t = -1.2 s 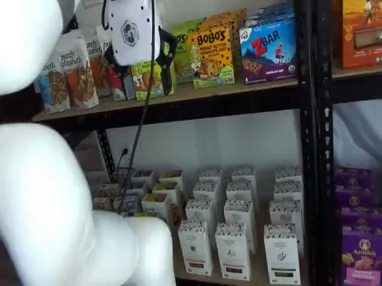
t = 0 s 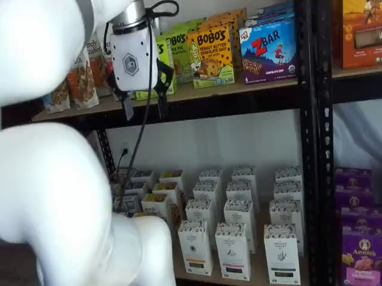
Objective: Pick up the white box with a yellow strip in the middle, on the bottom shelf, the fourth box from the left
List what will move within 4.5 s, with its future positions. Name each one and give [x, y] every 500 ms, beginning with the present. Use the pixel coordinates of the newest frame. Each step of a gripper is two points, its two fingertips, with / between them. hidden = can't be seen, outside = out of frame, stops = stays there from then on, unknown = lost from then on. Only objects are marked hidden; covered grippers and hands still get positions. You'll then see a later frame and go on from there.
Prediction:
gripper: [131, 112]/[163, 110] [131, 130]/[160, 130] [134, 142]/[162, 141] [138, 153]/[165, 152] [142, 167]/[167, 168] [151, 181]/[175, 181] [152, 190]/[175, 190] [157, 198]/[179, 199] [163, 205]/[184, 206] [168, 208]/[189, 209]

